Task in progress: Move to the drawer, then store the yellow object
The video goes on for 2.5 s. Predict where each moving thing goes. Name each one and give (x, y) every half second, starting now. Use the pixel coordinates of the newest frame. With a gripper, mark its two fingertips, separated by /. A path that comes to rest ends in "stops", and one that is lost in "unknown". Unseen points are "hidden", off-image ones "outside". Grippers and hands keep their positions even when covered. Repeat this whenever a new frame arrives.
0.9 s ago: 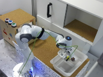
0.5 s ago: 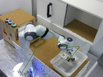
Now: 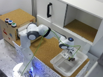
yellow block: (68, 58) (68, 57) (68, 53) (67, 48) (60, 41) (53, 34)
gripper: (72, 57)/(67, 54) (71, 58)/(68, 55) (70, 57)/(68, 55) (69, 49)/(68, 47) (63, 39)/(60, 38) (54, 32)/(52, 32)

